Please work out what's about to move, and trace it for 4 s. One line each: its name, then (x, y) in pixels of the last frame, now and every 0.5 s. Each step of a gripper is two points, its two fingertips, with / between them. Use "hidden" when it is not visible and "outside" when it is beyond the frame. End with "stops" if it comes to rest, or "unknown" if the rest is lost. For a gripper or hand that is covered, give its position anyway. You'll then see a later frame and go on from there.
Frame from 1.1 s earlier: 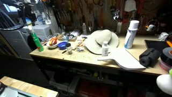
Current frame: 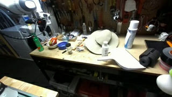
orange tape measure: (53, 41) (53, 41) (53, 41) (53, 41) (53, 42) (53, 41) (53, 39) (57, 40) (61, 40)
gripper: (50, 36)/(45, 36) (54, 41)/(48, 39) (52, 40)/(47, 39) (54, 41)/(48, 40) (55, 42)/(50, 41) (55, 43)/(51, 42) (55, 38)/(50, 37) (58, 36)/(54, 36) (62, 41)/(59, 40)

